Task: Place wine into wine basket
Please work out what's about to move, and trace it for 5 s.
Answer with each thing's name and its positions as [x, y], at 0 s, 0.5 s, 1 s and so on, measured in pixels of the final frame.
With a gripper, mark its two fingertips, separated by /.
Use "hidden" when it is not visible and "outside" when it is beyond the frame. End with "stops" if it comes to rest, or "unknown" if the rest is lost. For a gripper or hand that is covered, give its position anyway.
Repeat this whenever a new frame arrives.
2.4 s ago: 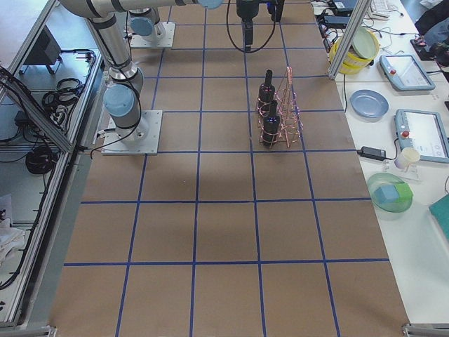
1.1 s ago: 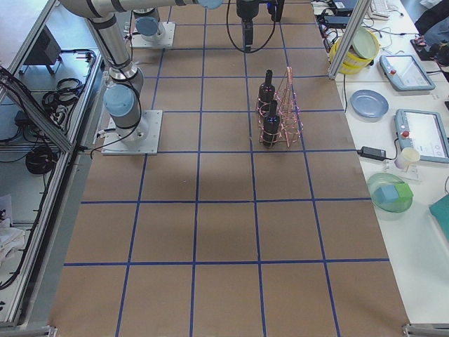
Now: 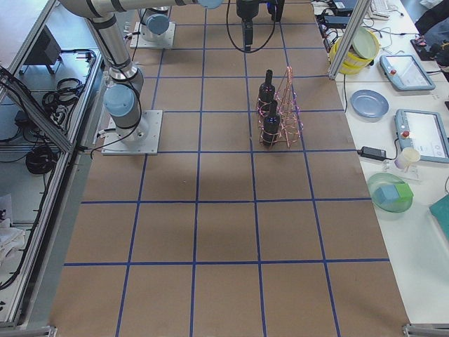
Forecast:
dark wine bottle: [278, 8] [278, 8] [278, 8] [278, 8] [278, 8] [278, 8] [278, 10] [271, 17] [256, 31] [245, 42] [245, 45]
robot's left gripper: outside outside outside outside outside outside outside [273, 1]/[274, 4] [258, 13]/[259, 16] [248, 27]/[248, 30] [251, 29]/[250, 32]

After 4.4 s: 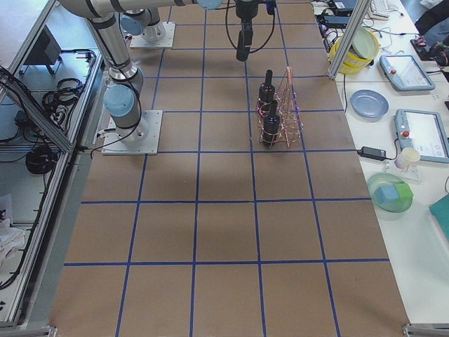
dark wine bottle: [245, 41] [245, 44] [244, 47] [244, 50] stops
robot's left gripper: [250, 24]/[249, 27] [251, 28]/[250, 32] [251, 31]/[251, 34] [249, 33]/[249, 37] [249, 34]/[249, 37] [249, 34]/[249, 37] [249, 34]/[248, 38] [248, 34]/[248, 38] [248, 34]/[248, 38] [249, 32]/[249, 38] [251, 22]/[251, 29]

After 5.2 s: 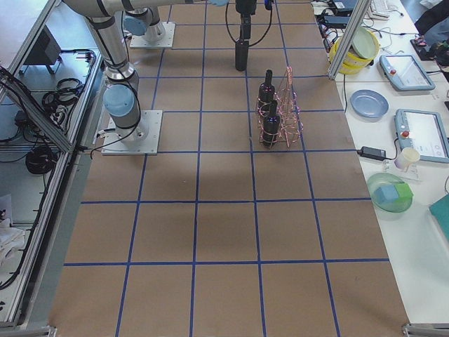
dark wine bottle: [241, 52] [241, 52] [241, 52] [241, 52] [241, 52] [241, 52] [241, 52] [243, 46] [245, 48] [248, 63] [257, 74]
robot's left gripper: [251, 9]/[252, 16] outside outside outside stops
robot's right gripper: [245, 32]/[246, 46] [251, 25]/[250, 37] [253, 21]/[250, 33] [249, 22]/[247, 33] [246, 28]/[245, 38] [244, 33]/[243, 40] [242, 38]/[241, 42] [243, 28]/[243, 33] [244, 28]/[244, 32] [248, 44]/[250, 49] [269, 59]/[271, 65]

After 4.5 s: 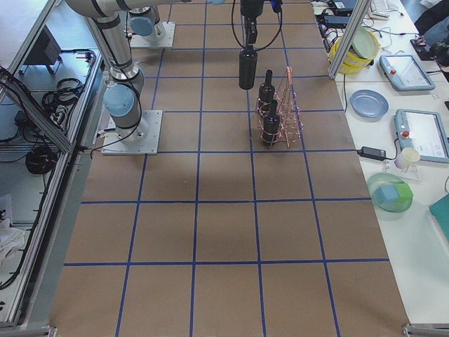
dark wine bottle: [248, 64] [258, 75] [268, 85] [276, 95] [274, 100] [272, 106] [271, 108] [270, 110] stops
robot's right gripper: [249, 45]/[250, 50] [270, 60]/[272, 65] [276, 70]/[278, 75] [279, 77]/[280, 83] [278, 84]/[279, 89] [276, 89]/[277, 95] [274, 91]/[276, 97] [273, 93]/[274, 99] [271, 89]/[273, 99] [264, 65]/[268, 80] [243, 46]/[247, 60]

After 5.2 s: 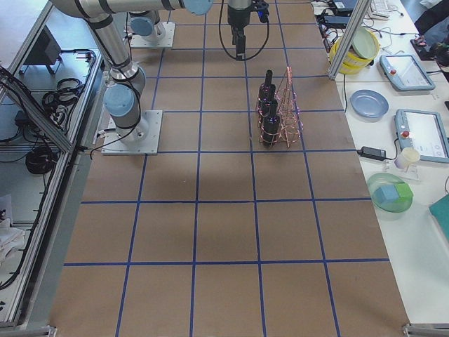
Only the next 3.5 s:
robot's right gripper: [236, 46]/[239, 60] [236, 45]/[238, 59] [247, 39]/[250, 52] [245, 39]/[249, 52] [241, 37]/[244, 50] stops

